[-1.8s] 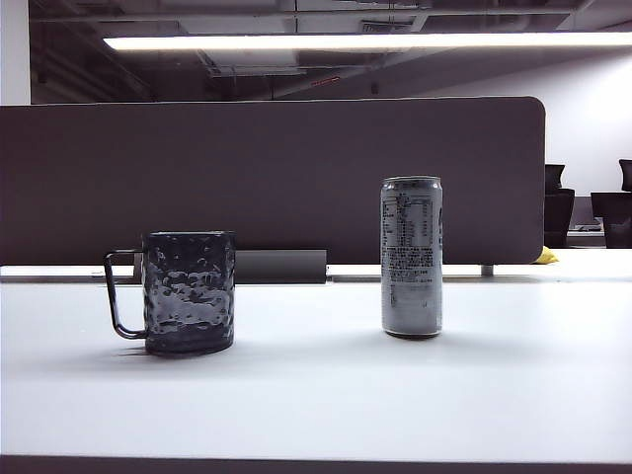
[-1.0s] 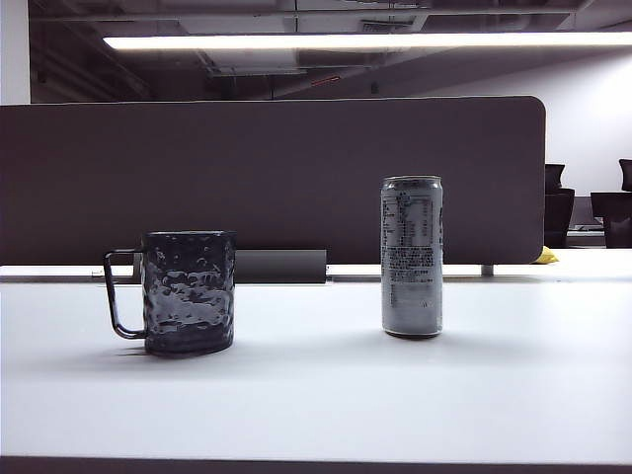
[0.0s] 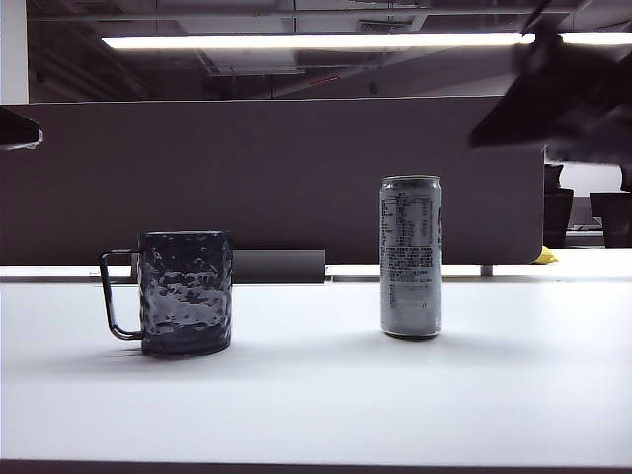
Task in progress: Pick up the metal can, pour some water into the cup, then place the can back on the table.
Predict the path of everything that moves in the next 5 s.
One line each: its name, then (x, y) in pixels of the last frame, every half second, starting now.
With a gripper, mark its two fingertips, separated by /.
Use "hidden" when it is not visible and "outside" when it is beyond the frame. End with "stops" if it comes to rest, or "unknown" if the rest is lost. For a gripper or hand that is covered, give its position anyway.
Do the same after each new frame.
tall silver metal can: (411, 257) (411, 257) (411, 257) (409, 257) (407, 257) (407, 257) (407, 257) (407, 257) (403, 254) (337, 223) (294, 201)
robot's right gripper: (473, 136)/(552, 151) (386, 194)/(465, 204) (355, 210)/(430, 219) (353, 214)/(427, 222) (359, 214)/(423, 222) (366, 214)/(417, 220) (366, 215)/(417, 219) (370, 216)/(412, 219) (363, 216)/(404, 214) (301, 181)/(339, 179) (245, 170)/(282, 159)

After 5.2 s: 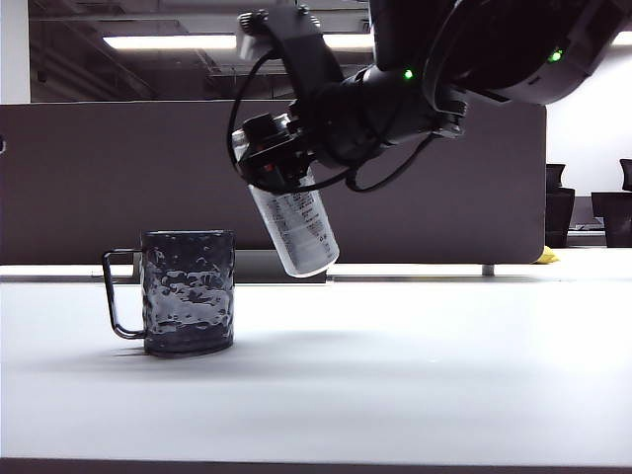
tall silver metal can: (285, 196) (270, 191) (263, 182) (257, 193) (253, 195) (254, 197) (255, 198) (253, 194) (250, 188) (246, 186) (245, 186)
robot's right gripper: (236, 172)/(272, 158) (221, 174)/(254, 154) (212, 163)/(243, 142) (205, 187)/(232, 159) (203, 197)/(224, 163) (205, 200)/(223, 164) (207, 212)/(220, 173) (207, 210)/(218, 170) (203, 204)/(212, 162) (200, 203)/(208, 162) (199, 205)/(206, 163)

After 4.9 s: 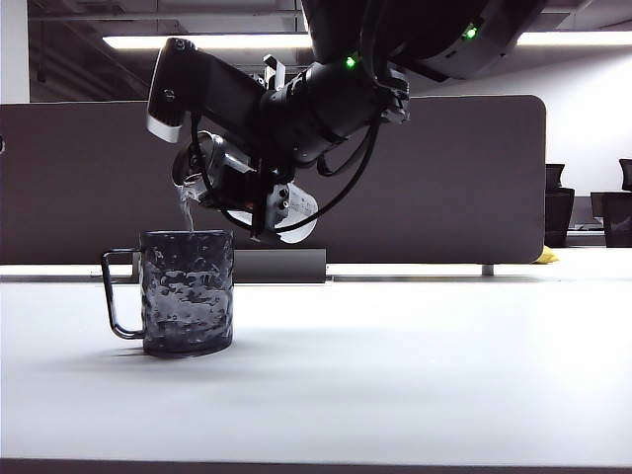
tall silver metal can: (245, 187) (245, 185) (245, 184) (245, 183) (245, 182) (246, 182) (253, 184) (276, 135) (353, 145) (402, 210) (388, 248)
robot's right gripper: (199, 205)/(207, 163) (201, 206)/(206, 162) (202, 206)/(205, 162) (202, 206)/(205, 162) (202, 206)/(204, 161) (202, 205)/(205, 161) (204, 196)/(218, 158) (223, 114)/(256, 99) (310, 106)/(339, 115) (367, 168)/(396, 180) (354, 201)/(384, 214)

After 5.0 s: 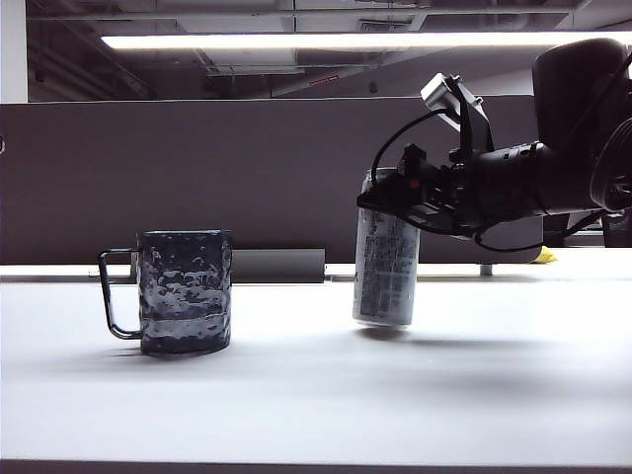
robot's right gripper: (355, 201)/(384, 214) (355, 215)/(385, 219) (349, 211)/(389, 217) (368, 53)/(406, 70) outside outside outside outside outside outside outside

